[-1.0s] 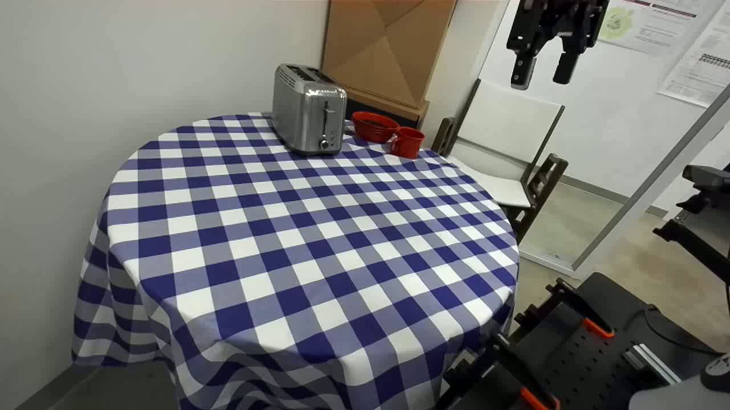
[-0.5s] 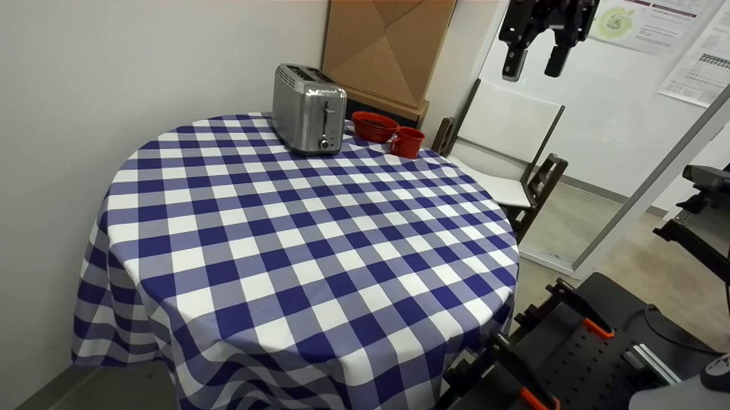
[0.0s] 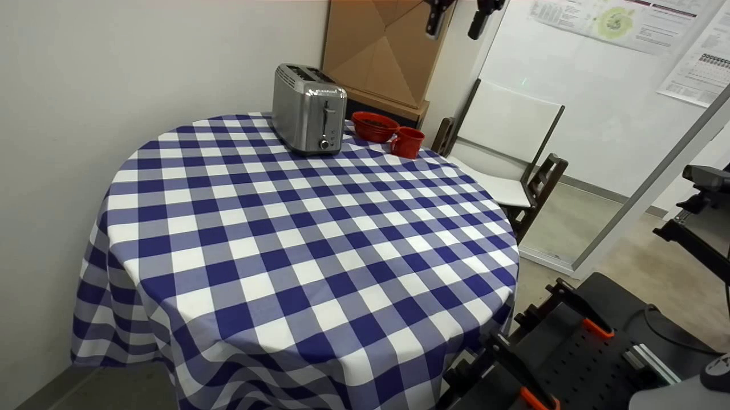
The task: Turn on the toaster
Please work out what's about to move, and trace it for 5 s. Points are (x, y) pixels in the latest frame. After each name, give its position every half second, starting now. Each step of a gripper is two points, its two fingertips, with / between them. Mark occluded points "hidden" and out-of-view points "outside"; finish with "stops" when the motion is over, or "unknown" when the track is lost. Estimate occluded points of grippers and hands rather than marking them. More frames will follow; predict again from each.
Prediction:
toaster lever: (330, 110) (330, 110) (330, 110) (330, 111) (330, 111) (330, 112) (328, 123) (326, 134) stops
gripper: (471, 38)/(433, 39) (415, 35)/(384, 35) (366, 53)/(356, 53) (348, 78)/(348, 78) (336, 91)/(335, 91) (334, 111)/(333, 111) (332, 120)/(332, 120) (333, 132)/(332, 133) (333, 132)/(332, 133) (340, 106)/(336, 106) (359, 82)/(335, 84)

